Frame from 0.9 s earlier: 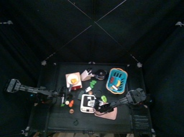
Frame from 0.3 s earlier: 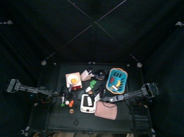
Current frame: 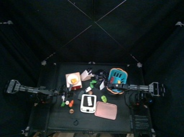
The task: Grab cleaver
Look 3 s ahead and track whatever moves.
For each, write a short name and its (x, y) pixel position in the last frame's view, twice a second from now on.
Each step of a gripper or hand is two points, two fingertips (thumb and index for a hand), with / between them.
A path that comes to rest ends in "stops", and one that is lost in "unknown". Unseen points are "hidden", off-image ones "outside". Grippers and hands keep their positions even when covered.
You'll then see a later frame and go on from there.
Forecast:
human hand: outside outside (118, 134)/(112, 132) (116, 133)/(111, 130) (114, 131)/(109, 129) (113, 132)/(108, 129) (112, 134)/(107, 132)
robot's left gripper: (76, 94)/(76, 95) (76, 91)/(76, 93) (75, 90)/(75, 92) stops
robot's right gripper: (92, 84)/(96, 80) (93, 75)/(96, 70) (92, 77)/(93, 71) (91, 76)/(91, 71) (90, 77)/(91, 71) (90, 76)/(90, 71) (88, 75)/(88, 72)

